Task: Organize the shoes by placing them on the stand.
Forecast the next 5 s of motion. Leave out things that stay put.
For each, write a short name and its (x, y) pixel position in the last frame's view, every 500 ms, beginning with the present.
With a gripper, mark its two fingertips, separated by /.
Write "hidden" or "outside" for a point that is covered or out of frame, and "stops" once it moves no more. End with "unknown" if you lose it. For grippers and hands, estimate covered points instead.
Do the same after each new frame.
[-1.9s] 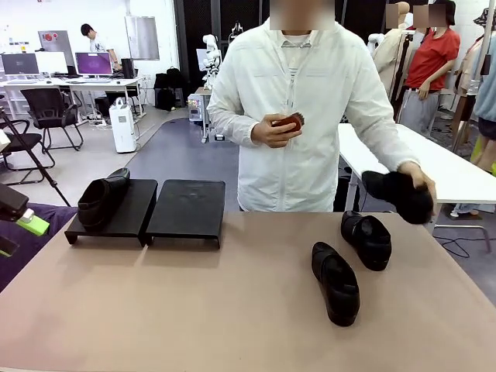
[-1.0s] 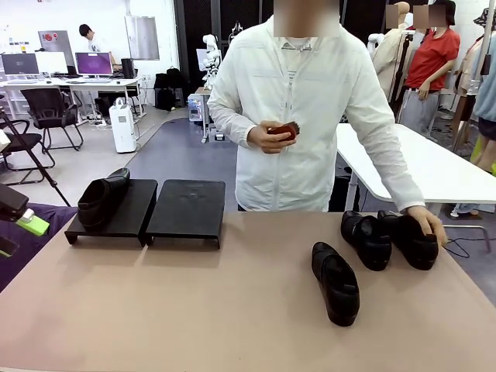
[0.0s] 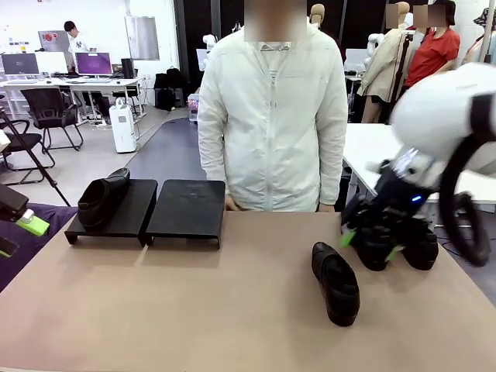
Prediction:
black leather shoe: (336, 284) (336, 284) (336, 284) (336, 284) (334, 284) (335, 281) (357, 250) (374, 265) (375, 279) (256, 312) (227, 307)
robot's right gripper: (392, 255)/(352, 241) (335, 280)/(299, 270) (332, 283)/(297, 276) (330, 285)/(301, 280) (323, 285)/(312, 283) (319, 283)/(318, 283) (344, 240)/(343, 240) (369, 263)/(367, 262) (363, 272)/(362, 272) (239, 326)/(237, 326) (212, 306)/(211, 306)

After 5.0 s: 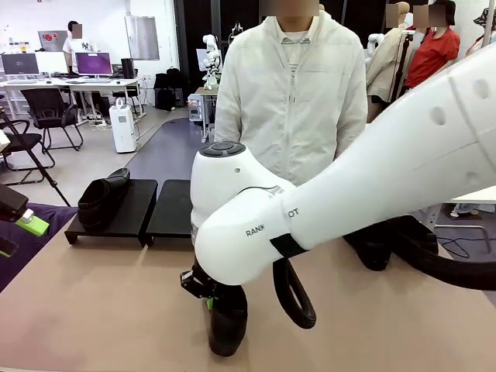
robot's left gripper: (43, 231)/(16, 248) (43, 231)/(16, 248) (43, 231)/(16, 248) (43, 231)/(16, 248) (43, 231)/(16, 248) (43, 231)/(16, 248) (43, 231)/(16, 248) (46, 233)/(18, 249) (195, 262)/(153, 264) (213, 258)/(171, 258) (219, 275)/(178, 280)
robot's right gripper: (212, 306)/(211, 306) (204, 305)/(200, 305) (219, 280)/(194, 278) (343, 237)/(302, 225) (482, 260)/(445, 227) stops

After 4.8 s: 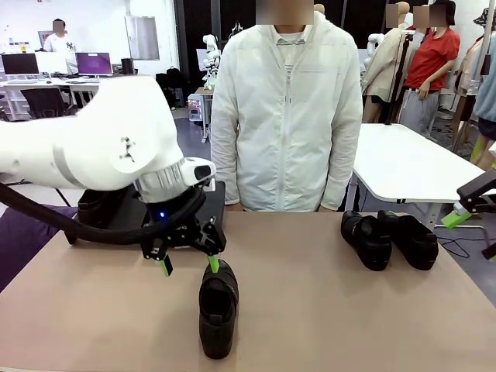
black leather shoe: (219, 308) (219, 308) (219, 308) (219, 308) (220, 307) (206, 245) (119, 217) (125, 222) (130, 191) (138, 176) (139, 185)
robot's left gripper: (214, 266)/(172, 267) (226, 296)/(184, 302) (225, 299)/(186, 306) (216, 302)/(191, 306) (206, 302)/(202, 302) (191, 246)/(189, 246) (97, 219)/(96, 220) (102, 224)/(100, 224) (103, 201)/(101, 201) (125, 175)/(124, 175) (124, 184)/(123, 184)

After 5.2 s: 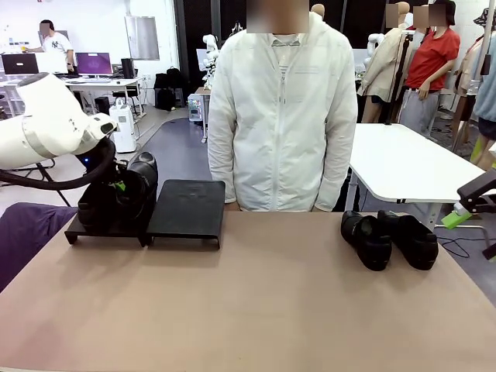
black leather shoe: (136, 188) (135, 199) stops
robot's left gripper: (121, 188)/(120, 188) (123, 193)/(118, 193) (127, 182)/(106, 184) (111, 169)/(81, 175) (34, 204)/(9, 231) (27, 218)/(3, 246) stops
robot's right gripper: (486, 259)/(448, 227) (486, 259)/(448, 227) (486, 259)/(448, 227) (486, 259)/(447, 227) (486, 259)/(448, 227) (486, 259)/(448, 227) (486, 259)/(448, 227) (486, 259)/(448, 227) (436, 239)/(395, 223) (401, 207)/(368, 199) (402, 204)/(370, 197)

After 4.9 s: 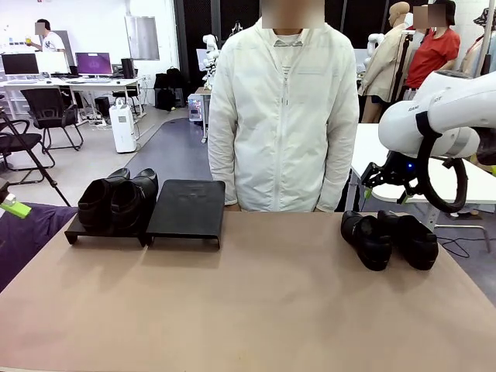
black leather shoe: (367, 240) (367, 240) (367, 240) (367, 240) (367, 240) (366, 239) (397, 209) (420, 211) (418, 215) (323, 250) (252, 279)
robot's right gripper: (402, 203)/(370, 196) (401, 217)/(369, 211) (401, 233)/(370, 228) (397, 236)/(369, 232) (388, 236)/(374, 234) (382, 234)/(381, 234) (408, 202)/(407, 201) (448, 207)/(446, 206) (438, 208)/(437, 208) (350, 247)/(348, 247) (266, 276)/(264, 275)

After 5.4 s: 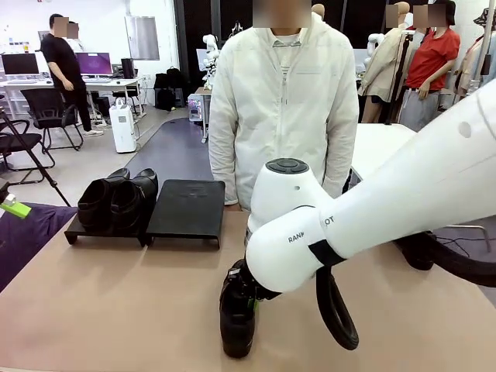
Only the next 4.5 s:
robot's left gripper: (27, 215)/(2, 243) (27, 215)/(2, 243) (26, 215)/(1, 243) (26, 215)/(1, 243) (26, 215)/(1, 243) (26, 215)/(1, 243) (26, 215)/(1, 243) (106, 218)/(71, 236) (265, 257)/(219, 252) (269, 249)/(223, 244)
robot's right gripper: (252, 307)/(250, 307) (259, 303)/(242, 299) (308, 258)/(271, 251) (453, 244)/(415, 222) (493, 249)/(461, 214) stops

